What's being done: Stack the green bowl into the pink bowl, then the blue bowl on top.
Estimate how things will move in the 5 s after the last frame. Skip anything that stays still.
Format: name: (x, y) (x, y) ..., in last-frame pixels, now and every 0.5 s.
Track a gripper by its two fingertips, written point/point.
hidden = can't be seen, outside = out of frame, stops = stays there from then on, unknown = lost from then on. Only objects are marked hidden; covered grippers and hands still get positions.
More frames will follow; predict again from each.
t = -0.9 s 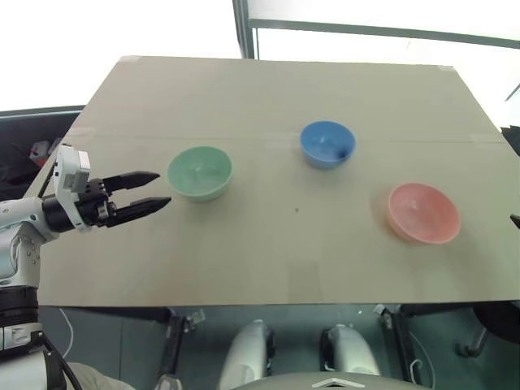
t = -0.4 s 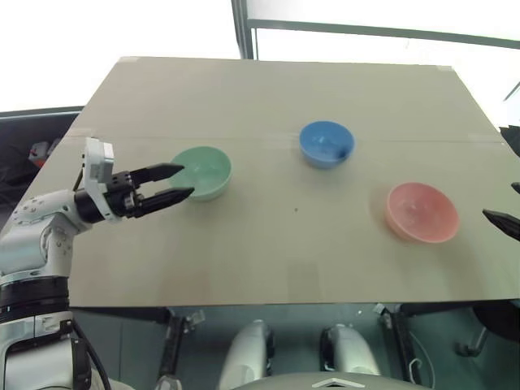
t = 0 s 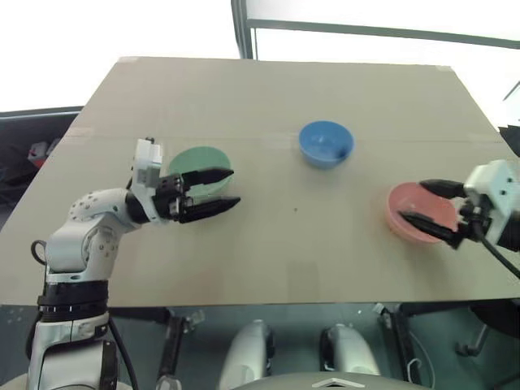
pink bowl: (423, 213) (423, 213) (419, 211) (355, 201) (328, 198) stops
green bowl: (200, 173) (200, 173) (200, 173) (200, 173) (200, 173) (204, 172) (226, 165) (218, 167) (213, 158) (265, 150) (323, 189)
left gripper: (234, 171)/(241, 198) (250, 186)/(255, 216) (254, 194)/(259, 229) (244, 195)/(251, 226) (223, 182)/(238, 206) (203, 171)/(222, 187) (203, 154)/(222, 180) (214, 175)/(228, 201) (222, 176)/(230, 187) (269, 173)/(275, 182) (319, 202)/(313, 216)
right gripper: (418, 183)/(397, 212) (404, 200)/(381, 222) (388, 207)/(376, 216) (336, 213)/(329, 221) (316, 211)/(308, 231) (325, 177)/(310, 203) (339, 158)/(322, 185) (336, 160)/(320, 188) (341, 164)/(324, 193) (361, 159)/(341, 187) (430, 184)/(405, 211)

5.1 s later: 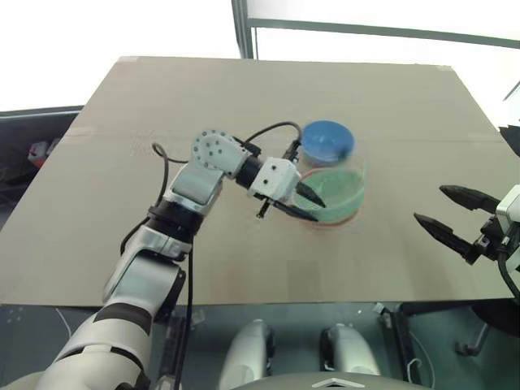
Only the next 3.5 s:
blue bowl: (327, 145) (326, 144) (324, 143) (321, 142) (337, 122) (336, 148) (336, 171) (335, 184)
left gripper: (326, 206)/(318, 221) (296, 192)/(291, 216) (256, 180)/(264, 203) (224, 171)/(241, 193) (227, 171)/(245, 195) (231, 170)/(249, 194) (228, 179)/(246, 203) (223, 189)/(241, 212)
right gripper: (440, 188)/(414, 214) (409, 172)/(390, 201) (374, 153)/(365, 186) (341, 140)/(343, 173) (340, 144)/(341, 155) (345, 167)/(343, 180) (383, 163)/(373, 193) (418, 166)/(404, 202)

